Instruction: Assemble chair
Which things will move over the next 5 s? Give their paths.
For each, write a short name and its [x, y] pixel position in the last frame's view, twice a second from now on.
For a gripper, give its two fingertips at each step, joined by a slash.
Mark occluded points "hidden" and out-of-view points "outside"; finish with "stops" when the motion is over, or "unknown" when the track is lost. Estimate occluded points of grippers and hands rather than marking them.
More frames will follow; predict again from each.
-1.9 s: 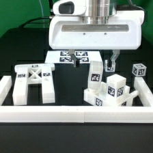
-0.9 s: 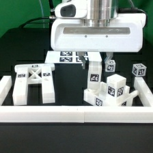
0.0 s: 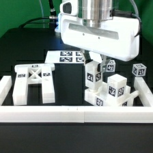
gripper: [90, 67]/[99, 70] [92, 67]/[96, 71] [90, 65]/[98, 73] [85, 66]/[105, 73] [80, 67]/[105, 72] [77, 69]/[105, 70] [82, 69]/[100, 69] [85, 69]/[97, 69] [87, 68]/[98, 71] [89, 68]/[97, 72] [90, 68]/[95, 72]

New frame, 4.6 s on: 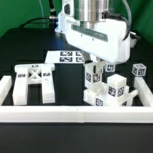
gripper: [89, 68]/[96, 72] [91, 68]/[94, 72] [90, 67]/[96, 74] [86, 66]/[102, 74] [83, 68]/[107, 73] [81, 69]/[108, 71] [83, 70]/[104, 70] [87, 70]/[99, 70] [90, 69]/[101, 71] [92, 69]/[100, 72] [95, 68]/[98, 73]

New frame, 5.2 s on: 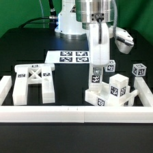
white chair leg: [96, 78] [96, 78] [96, 78] [96, 78] [95, 78] [93, 78] [93, 78] [94, 79] [95, 79] stops
gripper: [97, 68]/[97, 73] [96, 67]/[98, 74] [88, 68]/[105, 75] [82, 70]/[107, 74] [80, 72]/[106, 73] [87, 72]/[99, 73] [87, 72]/[98, 74] [90, 72]/[97, 75] [92, 72]/[95, 76] [88, 70]/[102, 78] [82, 71]/[106, 76]

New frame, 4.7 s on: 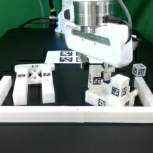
gripper: [86, 70]/[104, 77] [81, 71]/[107, 75] [80, 72]/[108, 73] [88, 73]/[100, 73] [88, 72]/[100, 74] [92, 71]/[101, 75] [95, 71]/[99, 76] [89, 69]/[104, 78] [85, 71]/[108, 77] [81, 72]/[108, 74] [82, 73]/[104, 74]

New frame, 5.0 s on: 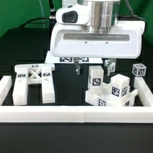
white chair leg: [96, 80] [93, 80] [95, 80] [96, 81] [96, 81] [96, 81] [96, 81] [96, 81] [95, 81] [94, 81] [92, 81]
gripper: [82, 73]/[104, 74] [87, 73]/[99, 74] [90, 72]/[101, 75] [92, 72]/[99, 76] [95, 72]/[97, 76] [93, 70]/[100, 79] [85, 71]/[106, 78] [81, 73]/[108, 76] [78, 74]/[105, 75] [85, 74]/[99, 75] [87, 74]/[98, 76]

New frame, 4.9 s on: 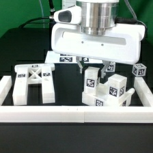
white chair leg: [92, 81] [93, 81] [94, 82] [95, 82] [95, 82] [95, 82] [95, 82] [95, 82] [93, 82] stops
white chair seat with attached leg: [109, 95] [110, 95] [111, 95] [112, 95] [112, 95] [112, 95] [112, 95] [112, 95] [110, 95] stops
gripper: [87, 74]/[98, 76] [89, 73]/[98, 77] [91, 73]/[95, 77] [93, 73]/[96, 78] [85, 72]/[101, 80] [81, 73]/[105, 78] [80, 75]/[108, 77] [83, 76]/[103, 76] [87, 76]/[99, 77] [89, 75]/[100, 78] [91, 74]/[100, 77]

